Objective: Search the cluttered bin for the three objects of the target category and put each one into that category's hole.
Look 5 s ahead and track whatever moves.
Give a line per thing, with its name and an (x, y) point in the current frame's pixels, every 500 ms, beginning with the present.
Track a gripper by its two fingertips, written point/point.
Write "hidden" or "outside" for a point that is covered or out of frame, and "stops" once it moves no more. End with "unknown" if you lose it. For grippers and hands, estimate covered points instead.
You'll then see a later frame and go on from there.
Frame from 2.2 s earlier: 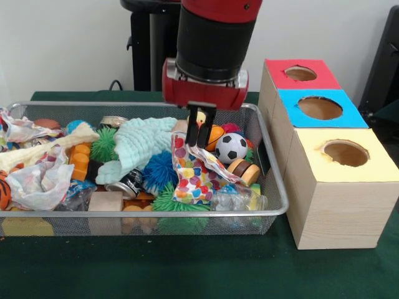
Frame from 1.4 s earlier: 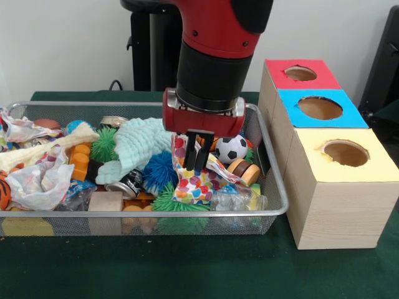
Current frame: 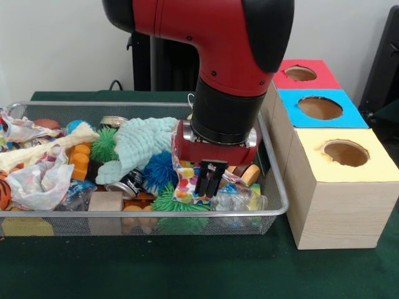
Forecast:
gripper: (202, 195)/(202, 195) (211, 198)/(211, 198) (216, 203)/(216, 203) (203, 209)/(203, 209) (194, 219)/(194, 219) (197, 219)/(197, 219) (213, 209)/(213, 209) (230, 206)/(230, 206) (230, 202)/(230, 202) stops

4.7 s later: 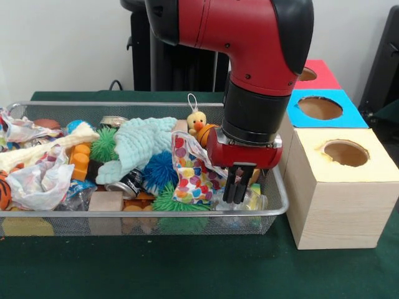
polka-dot plastic bag: (198, 173) (198, 173) (198, 173) (198, 173) (198, 173) (197, 171) (192, 169) stops
gripper: (231, 201)/(231, 201) (235, 202)/(235, 202) (249, 204)/(249, 204) (251, 209)/(251, 209) (250, 208)/(250, 208) (238, 199)/(238, 199) (227, 195)/(227, 195) (226, 192)/(226, 192) (225, 192)/(225, 192) (222, 193)/(222, 193) (211, 196)/(211, 196)

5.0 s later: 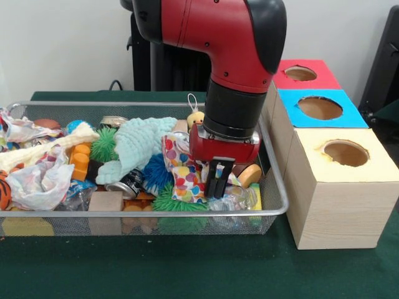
gripper: (211, 196)/(211, 196) (213, 200)/(213, 200) (218, 200)/(218, 200) (218, 203)/(218, 203) (219, 210)/(219, 210) (222, 211)/(222, 211) (223, 211)/(223, 211) (222, 211)/(222, 211) (221, 207)/(221, 207) (220, 202)/(220, 202) (214, 202)/(214, 202)

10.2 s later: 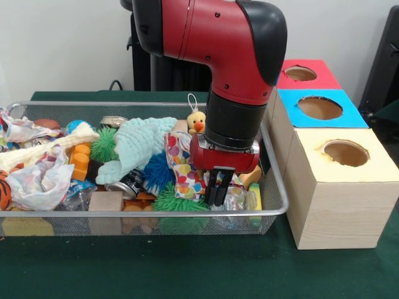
crushed clear plastic bottle: (229, 204) (229, 204) (231, 204) (234, 198) (233, 197) (234, 196) (233, 193) (233, 193) (236, 192) (238, 190) (243, 188)
gripper: (212, 204)/(212, 204) (212, 204)/(212, 204) (212, 204)/(211, 204) (220, 205)/(196, 204) (217, 208)/(194, 207) (228, 210)/(205, 209) (234, 208)/(212, 208) (228, 207)/(206, 206) (226, 200)/(204, 199) (232, 195)/(209, 194) (241, 195)/(219, 194)

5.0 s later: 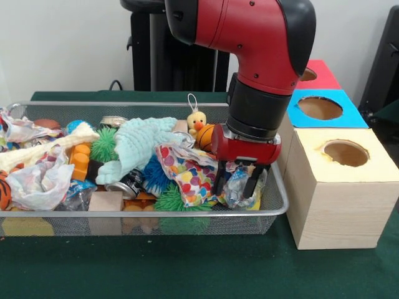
gripper: (241, 195)/(219, 194) (242, 195)/(220, 194) (242, 195)/(220, 194) (230, 195)/(230, 195) (227, 195)/(227, 195) (229, 189)/(229, 189) (223, 164)/(223, 164) (218, 141)/(218, 141) (224, 144)/(224, 144) (219, 152)/(219, 152) (213, 157)/(213, 157)

